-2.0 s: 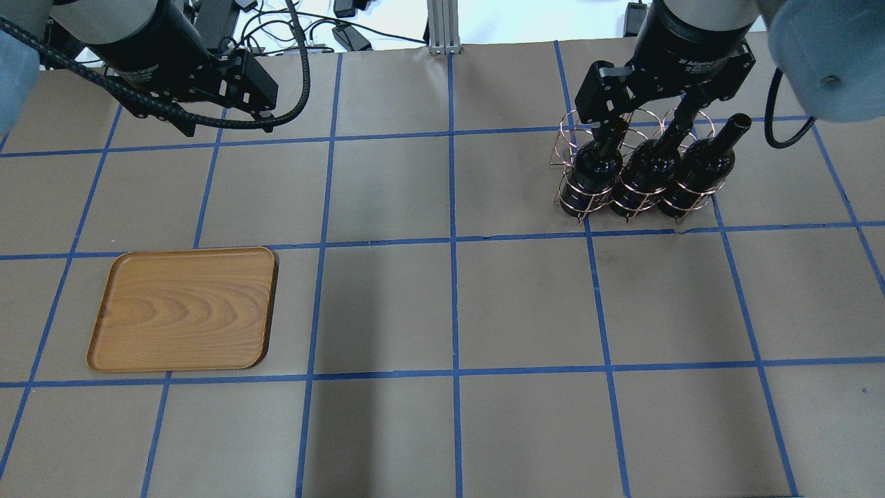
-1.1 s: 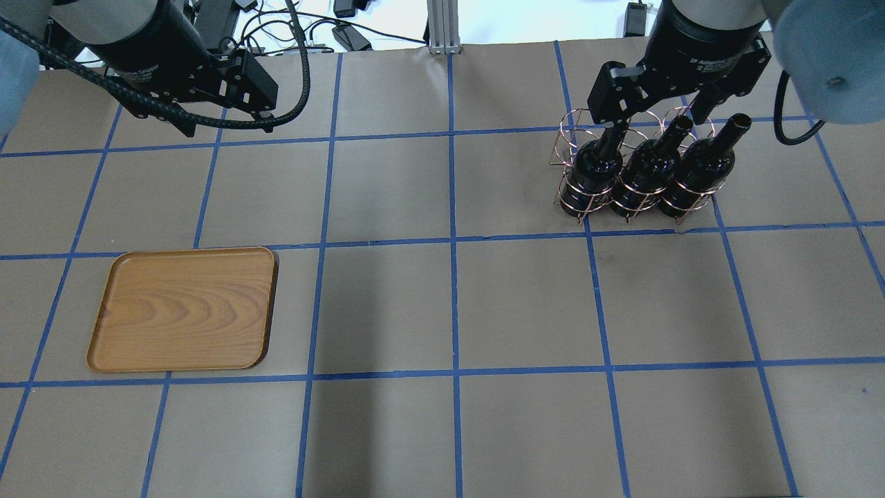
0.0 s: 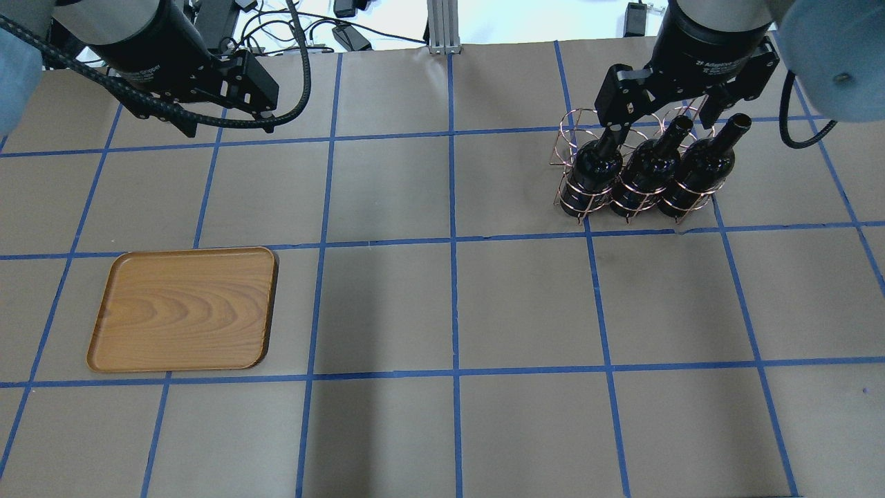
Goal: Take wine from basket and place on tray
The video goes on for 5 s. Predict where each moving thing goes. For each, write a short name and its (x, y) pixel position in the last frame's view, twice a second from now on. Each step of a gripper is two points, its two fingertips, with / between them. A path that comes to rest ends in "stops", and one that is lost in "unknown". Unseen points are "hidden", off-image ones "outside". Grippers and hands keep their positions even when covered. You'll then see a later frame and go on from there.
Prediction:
dark wine bottle: (650, 169) (650, 169) (650, 169) (650, 169) (650, 169) (650, 169) (650, 169) (649, 168) (653, 161) (664, 150) (670, 145)
robot's right gripper: (620, 136)/(699, 122) (653, 120)/(730, 105) (668, 104)/(735, 89) (655, 127)/(709, 113) (653, 143)/(701, 130) (655, 145)/(695, 135) (657, 147)/(692, 138) (664, 144)/(684, 139) (669, 137)/(689, 132) (685, 120)/(706, 114) (697, 118)/(720, 112)

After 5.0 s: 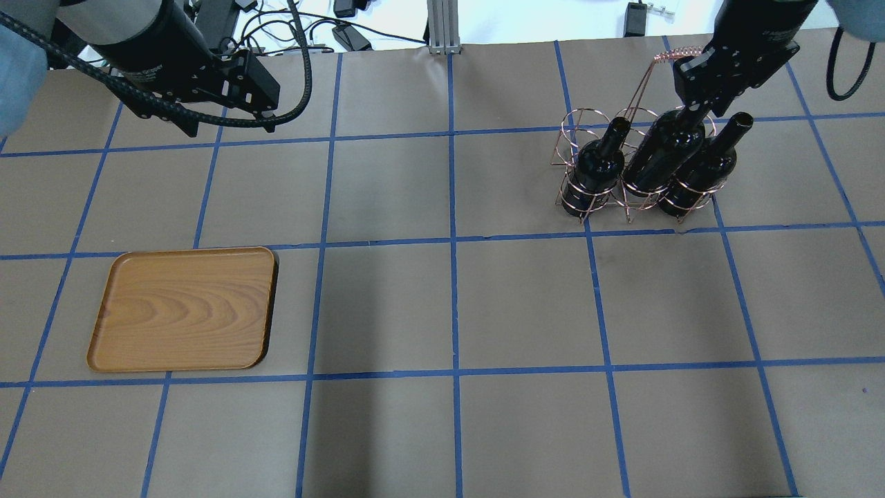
dark wine bottle: (669, 144) (677, 153) (656, 169) (572, 192) (522, 210) (472, 228) (425, 245) stops
robot's left gripper: (198, 130)/(271, 125) (200, 129)/(271, 123) (200, 129)/(272, 123) (200, 129)/(272, 123) (199, 129)/(271, 123) (199, 129)/(271, 123) (199, 129)/(271, 123) (198, 129)/(270, 123) (212, 137)/(284, 129) (274, 159)/(342, 154) (352, 167)/(416, 163)
robot's right gripper: (695, 118)/(718, 112) (713, 124)/(738, 117) (684, 136)/(711, 129) (548, 169)/(576, 165) (454, 192)/(478, 190) (424, 216)/(446, 215) (413, 231)/(435, 230) (394, 201)/(455, 200) (429, 156)/(501, 154) (536, 124)/(612, 116) (601, 128)/(676, 125)

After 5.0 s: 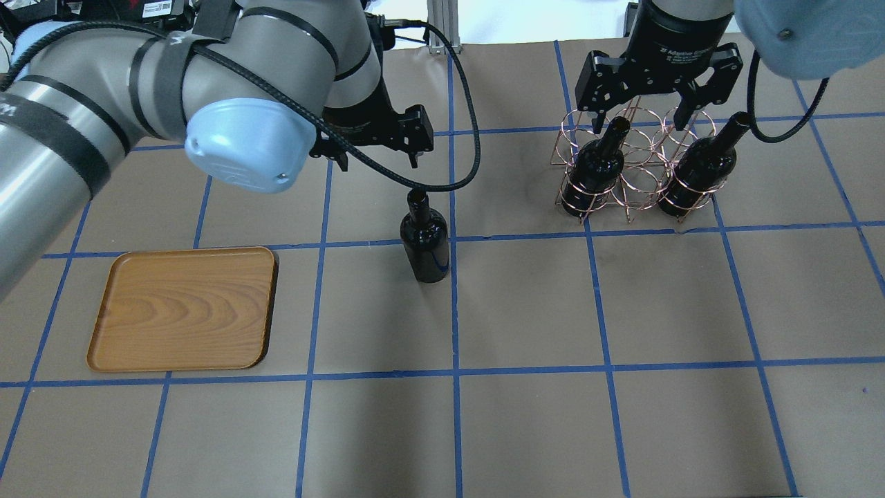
dark wine bottle: (425, 239) (425, 241) (426, 242) (383, 248) (325, 256) (267, 263) (227, 271) (188, 278) (150, 285) (142, 287) (142, 288)
robot's left gripper: (347, 165)/(411, 161) (383, 186)/(444, 185) (406, 206)/(435, 206) (404, 209)/(426, 209) (329, 203)/(352, 206) (178, 231)/(200, 235) (74, 250)/(94, 254) (69, 255)/(88, 258) (74, 255)/(94, 259) (68, 254)/(100, 259) (33, 211)/(94, 217)
robot's right gripper: (598, 127)/(673, 124) (618, 129)/(693, 125) (620, 126)/(696, 121) (622, 126)/(698, 120) (622, 125)/(698, 119) (622, 123)/(697, 117) (622, 122)/(698, 116) (623, 122)/(699, 116) (620, 120)/(696, 114) (621, 108)/(698, 103) (624, 103)/(703, 97)

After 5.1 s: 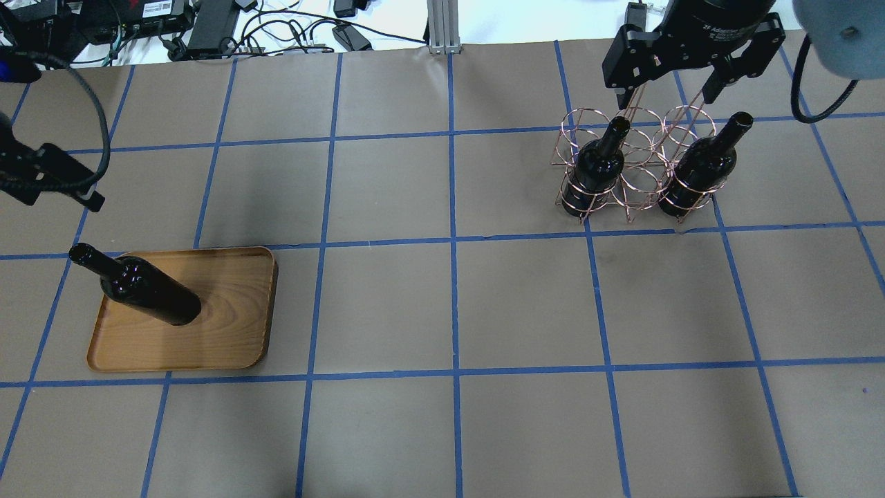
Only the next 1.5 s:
robot's left gripper: (37, 196)/(100, 200) (130, 144)/(202, 140) (174, 138)/(249, 138) (185, 137)/(260, 135)

